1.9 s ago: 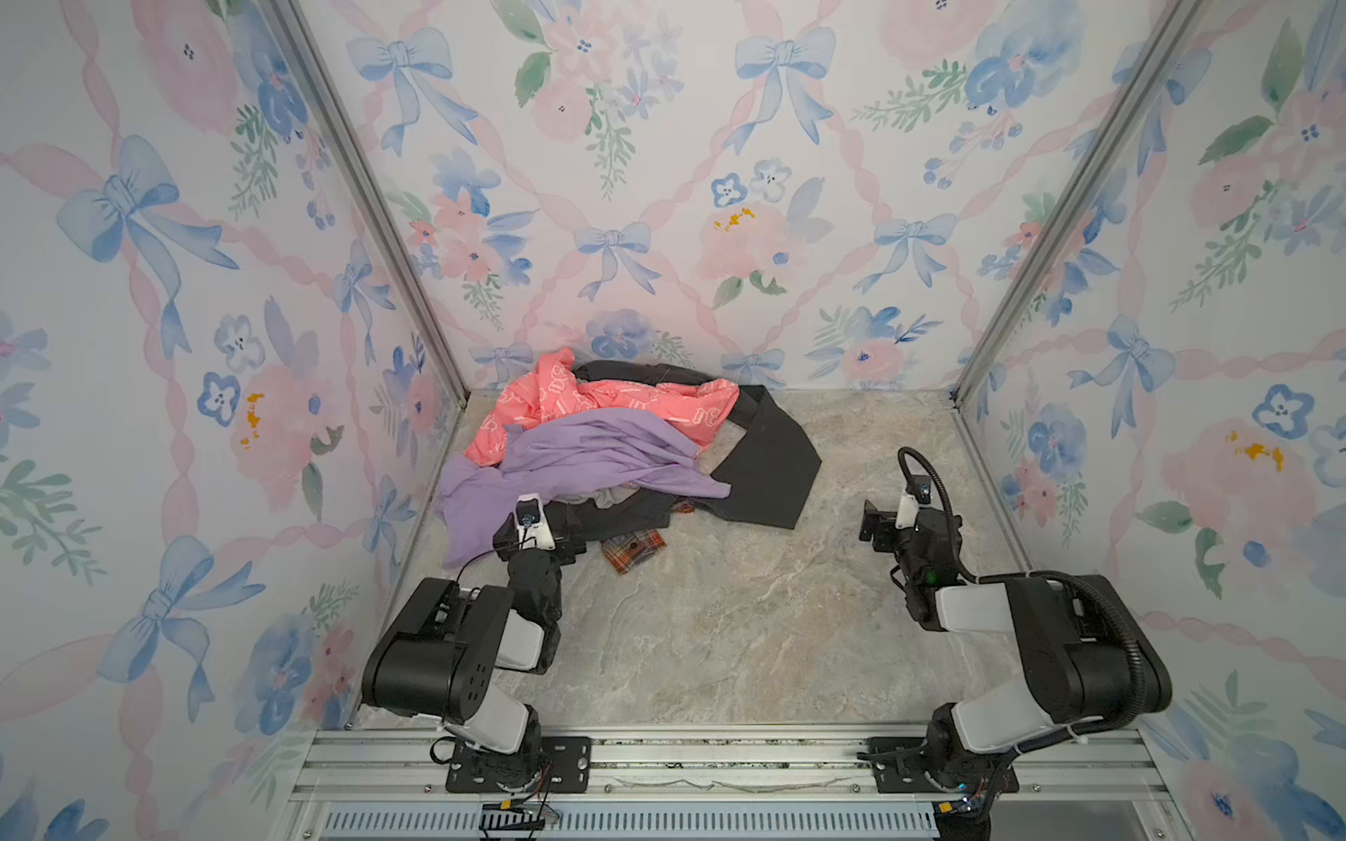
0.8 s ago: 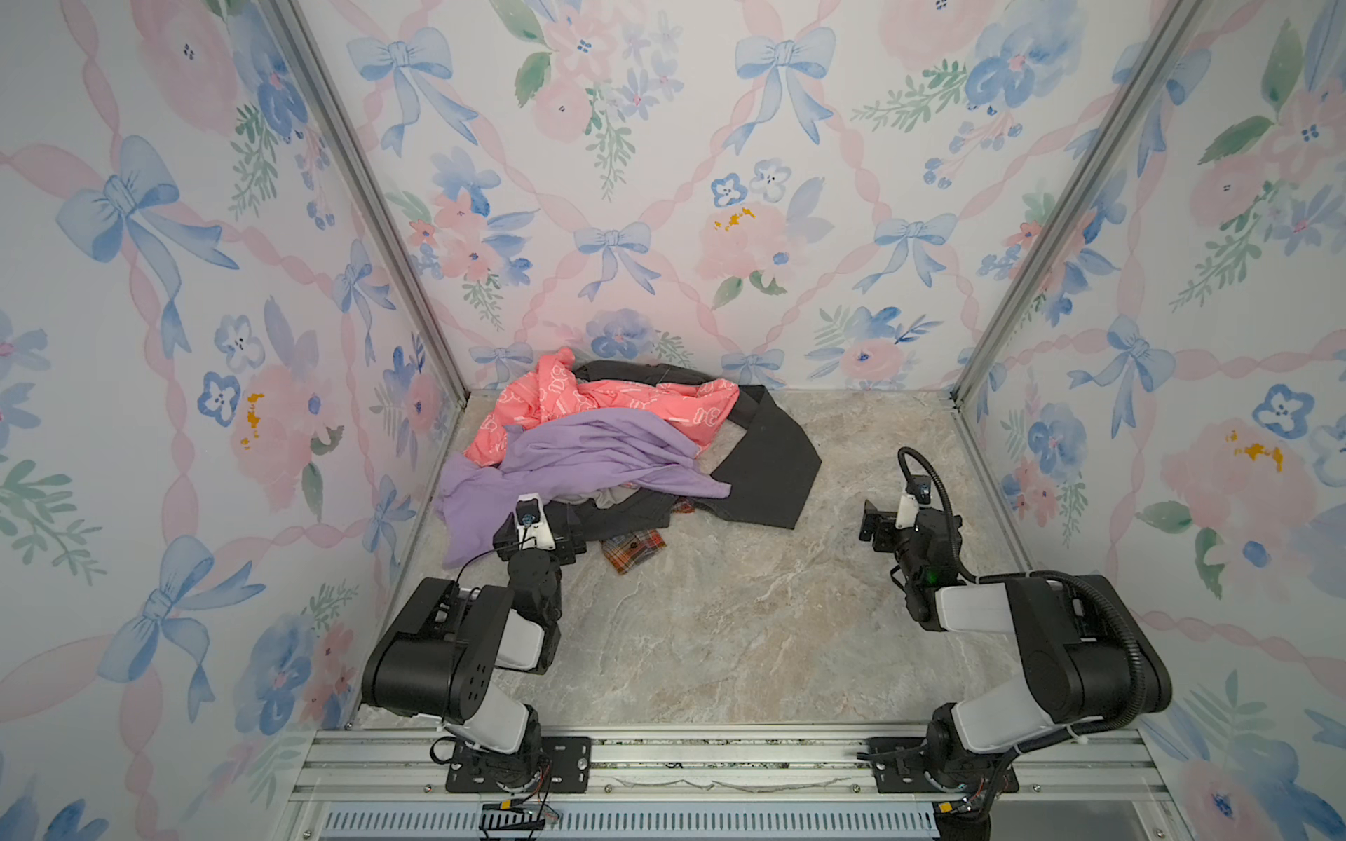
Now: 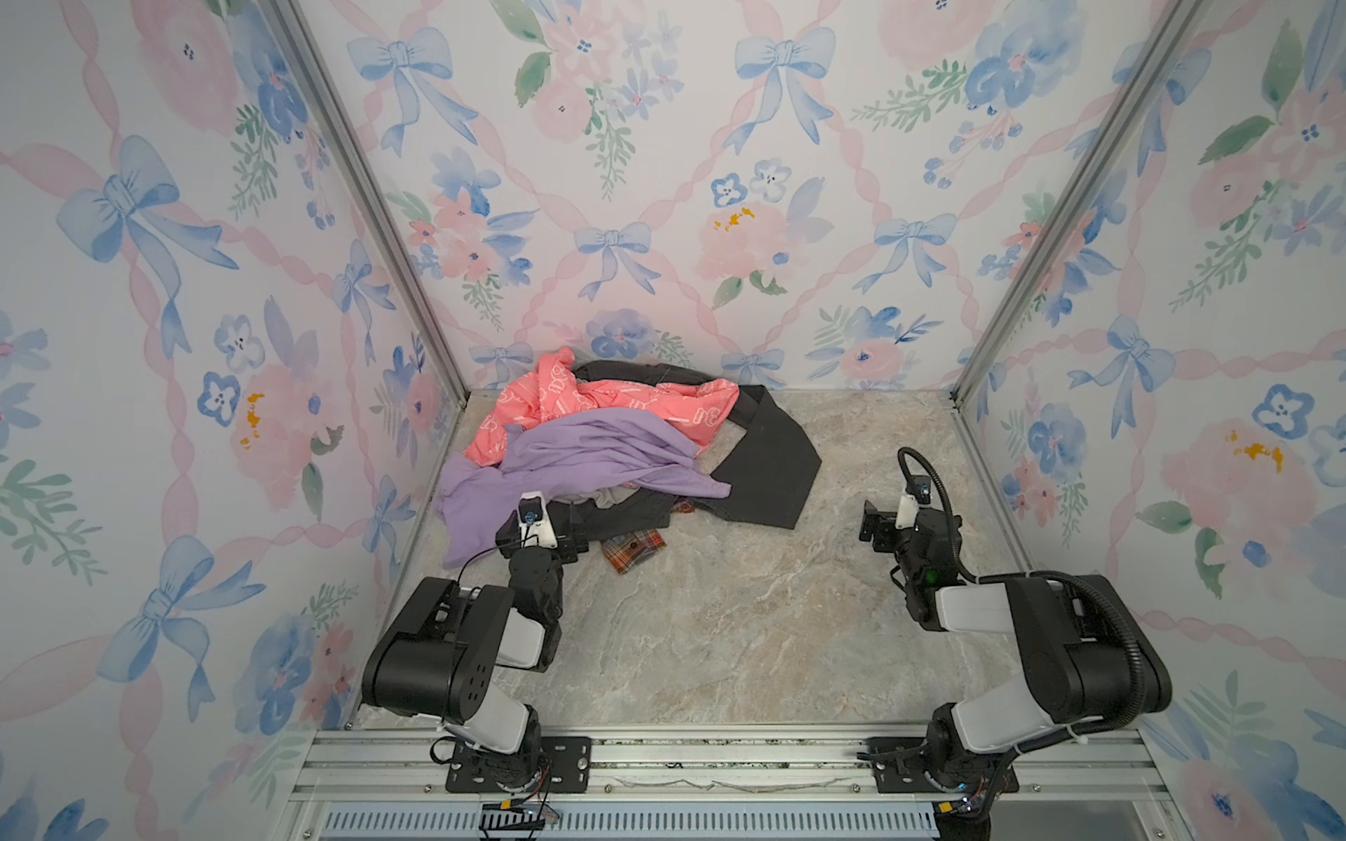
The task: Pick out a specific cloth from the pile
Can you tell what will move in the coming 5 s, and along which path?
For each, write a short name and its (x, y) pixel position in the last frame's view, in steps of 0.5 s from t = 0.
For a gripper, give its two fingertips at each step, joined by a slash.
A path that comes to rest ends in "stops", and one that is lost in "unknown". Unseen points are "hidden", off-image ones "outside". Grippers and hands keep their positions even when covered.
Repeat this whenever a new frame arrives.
robot's left gripper: (520, 512)/(574, 506) (515, 513)/(569, 505) (516, 513)/(570, 504) (528, 489)/(583, 482) (533, 461)/(589, 451) (528, 451)/(582, 436) (537, 442)/(586, 429) stops
robot's right gripper: (867, 505)/(917, 507) (866, 505)/(917, 507) (866, 504)/(917, 506) (865, 512)/(918, 514) (863, 507)/(920, 509) (814, 460)/(873, 456) (678, 552)/(722, 525) (638, 580)/(678, 553) (618, 572)/(656, 550) (616, 566)/(651, 547) (625, 557)/(637, 550)

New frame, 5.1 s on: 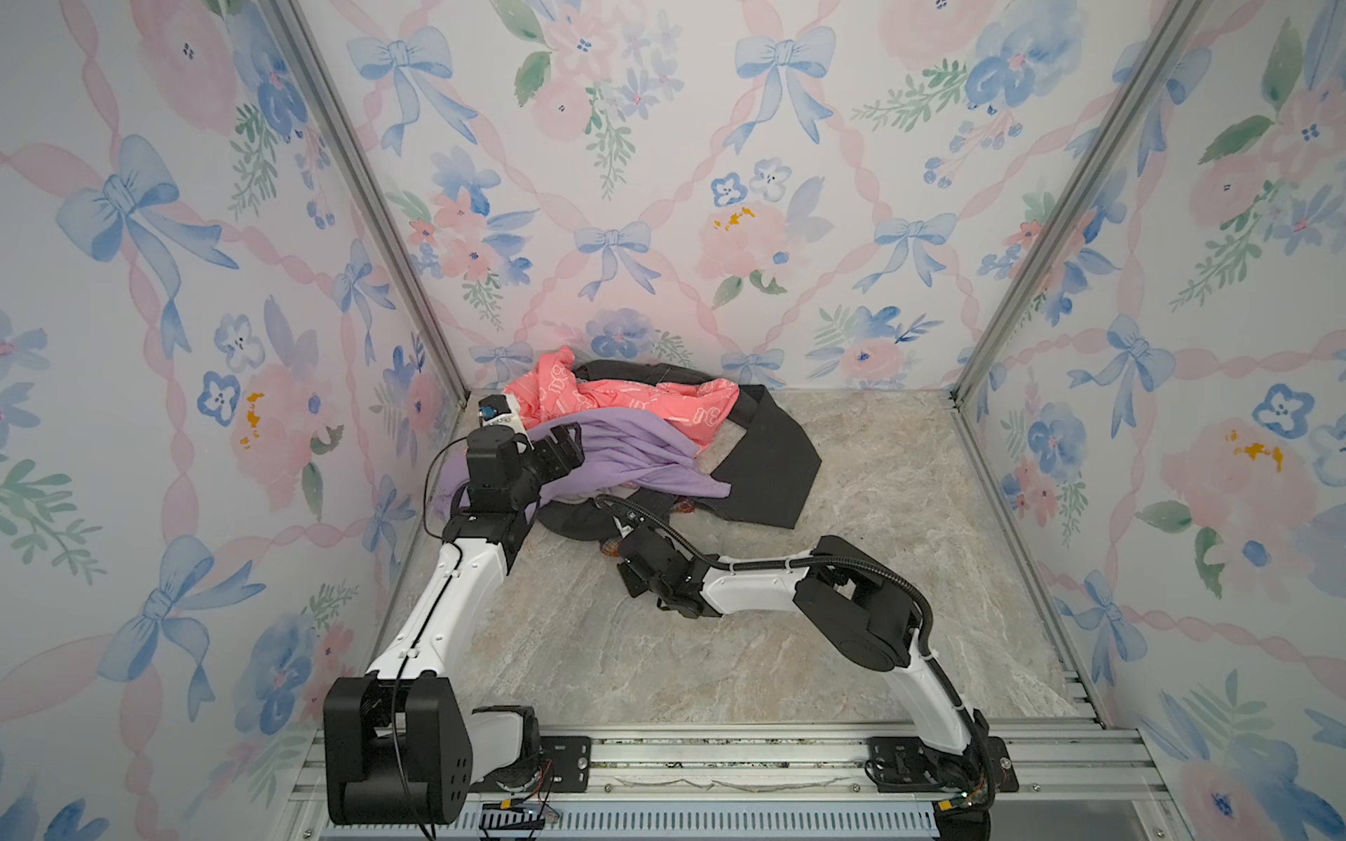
plaid cloth: (637, 530) (637, 526) (631, 506) (622, 485) (620, 446) (691, 435) (685, 438) (663, 477) (656, 469) (623, 420) (606, 405)
purple cloth: (570, 467) (570, 467) (566, 471) (561, 478) (561, 465) (605, 459) (615, 480) (606, 500) (597, 502) (591, 481) (585, 475)
pink patterned cloth: (597, 406) (597, 406) (599, 406) (600, 406) (612, 411) (620, 416) (616, 427) (602, 446) (604, 446) (656, 408) (673, 402)
dark grey cloth: (713, 463) (713, 463) (717, 466) (722, 470) (731, 471) (753, 467) (754, 471) (765, 486) (763, 486) (759, 473) (759, 464)
light grey cloth: hidden hidden hidden hidden (665, 454) (712, 443) (716, 439) (704, 471) (704, 471) (675, 437) (668, 434)
robot's left gripper: (537, 445)/(577, 428) (535, 446)/(576, 428) (541, 446)/(581, 429) (524, 425)/(569, 408) (499, 373)/(547, 354) (593, 439)/(641, 444) (595, 449)/(646, 456) (616, 389)/(647, 394) (623, 373)/(625, 374) (602, 317)/(604, 317) (594, 310)/(596, 310)
robot's right gripper: (627, 555)/(636, 550) (635, 548)/(636, 548) (628, 518)/(629, 517) (603, 440)/(604, 439) (611, 335)/(612, 334) (697, 332)/(698, 332) (639, 337)/(640, 336) (624, 365)/(625, 365) (649, 382)/(659, 379) (657, 473)/(697, 455) (630, 488)/(676, 472)

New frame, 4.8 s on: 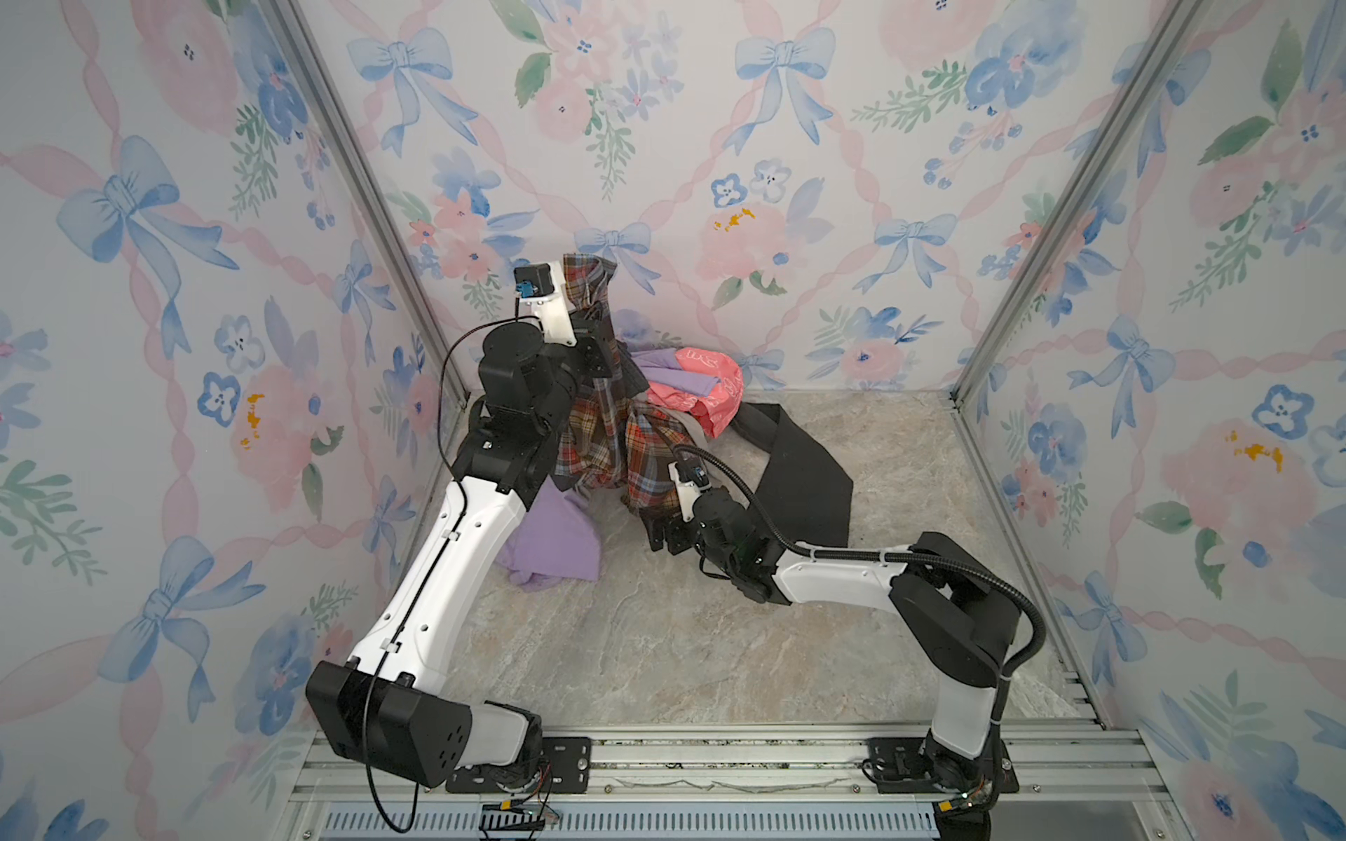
plaid cloth: (614, 410) (590, 396) (610, 382) (634, 380) (658, 378) (793, 320) (943, 394) (978, 439) (966, 424) (957, 306) (940, 360)
purple cloth: (587, 475) (582, 475) (574, 493) (580, 507) (599, 498) (583, 475) stops
pink patterned cloth: (673, 402) (673, 402) (670, 423) (662, 449) (627, 463) (608, 456) stops
dark grey cloth: (759, 465) (757, 463) (738, 480) (733, 506) (742, 521) stops
light grey cloth: (673, 433) (657, 437) (658, 478) (656, 515) (652, 528) stops
robot's left gripper: (595, 305)/(597, 305) (575, 307)/(578, 307) (544, 315)/(546, 315) (538, 371)/(554, 367) (590, 411)/(631, 411) (675, 436)/(720, 452) (736, 480)/(779, 504) (760, 501)/(801, 526) (763, 503)/(803, 527) (751, 478)/(791, 497) (744, 478)/(783, 494)
robot's right gripper: (642, 510)/(686, 492) (622, 436)/(635, 431) (623, 394)/(625, 393) (652, 245)/(654, 246) (677, 295)/(678, 295) (843, 213)/(844, 214) (1051, 257)/(1052, 258) (1043, 365)/(1044, 367) (1015, 345)/(1016, 347) (1009, 211)/(1010, 213) (988, 279)/(989, 280)

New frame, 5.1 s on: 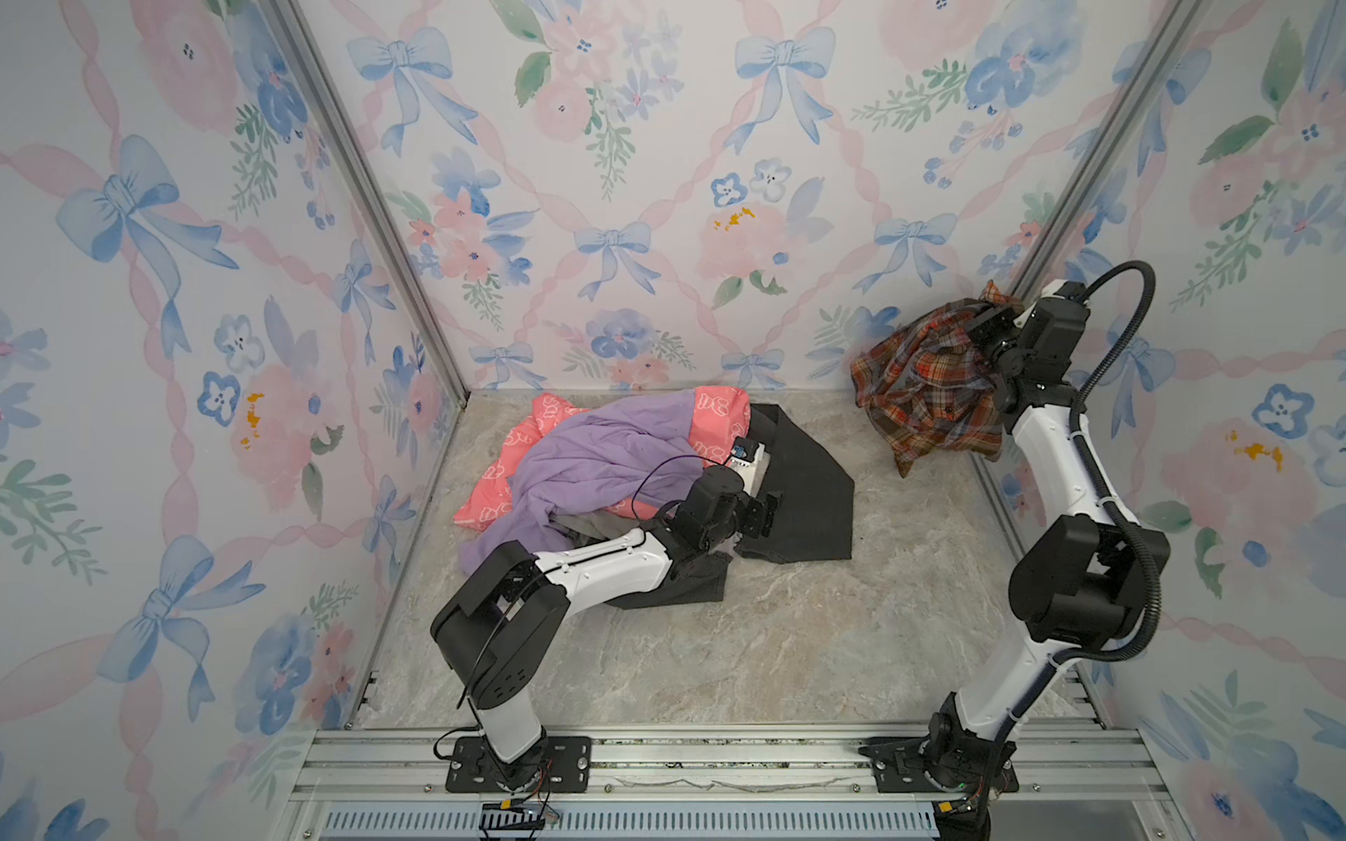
plaid cloth: (936, 381) (926, 404) (918, 426) (906, 438) (906, 443) (908, 444) (917, 442) stops
robot's left gripper: (745, 480)/(783, 496) (747, 487)/(784, 503) (744, 489)/(781, 504) (743, 495)/(780, 508) (728, 499)/(767, 510) (655, 462)/(704, 463) (645, 496)/(693, 496) (653, 504)/(699, 505) (694, 504)/(737, 517) (704, 506)/(747, 522) (704, 506)/(747, 523)
robot's right gripper: (984, 308)/(985, 309) (971, 332)/(972, 333) (940, 361)/(942, 363) (910, 405)/(911, 405) (888, 413)/(910, 429) (916, 352)/(958, 379) (837, 418)/(865, 425) (821, 427)/(845, 430) (825, 433)/(846, 435) (823, 440)/(840, 442) (823, 446)/(839, 447)

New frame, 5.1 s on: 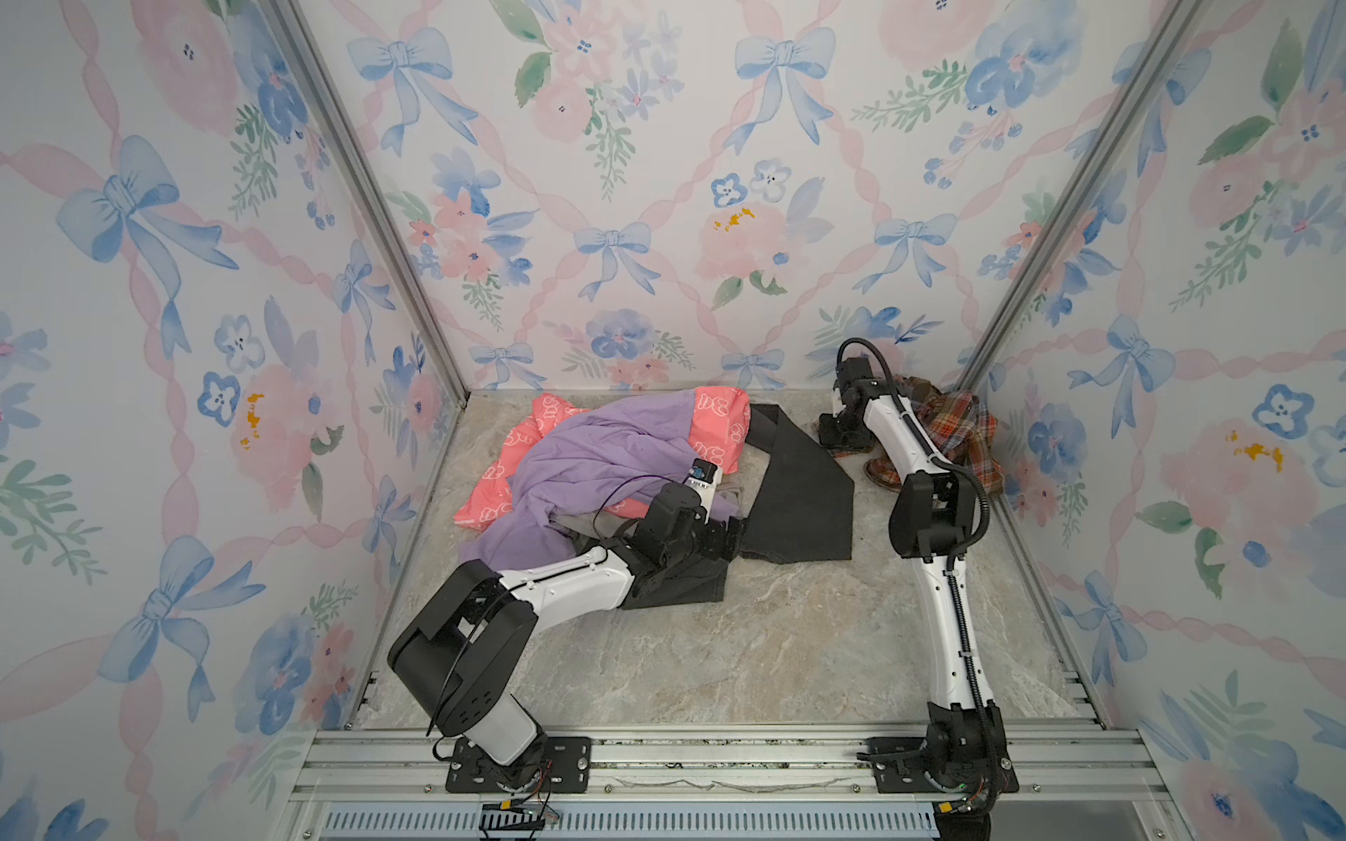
robot's left gripper: (704, 506)/(747, 523) (704, 507)/(747, 523) (703, 509)/(745, 525) (708, 508)/(750, 524) (713, 505)/(756, 521) (700, 494)/(750, 510) (671, 506)/(723, 519) (662, 500)/(714, 511) (569, 470)/(624, 463) (507, 521)/(563, 510) (502, 521)/(556, 509)
robot's right gripper: (823, 446)/(838, 447) (833, 450)/(834, 450) (843, 431)/(844, 431) (955, 361)/(956, 361) (903, 423)/(925, 430) (904, 414)/(950, 429) (879, 487)/(912, 506) (903, 467)/(904, 468) (908, 431)/(947, 452) (891, 484)/(943, 499) (875, 518)/(927, 525)

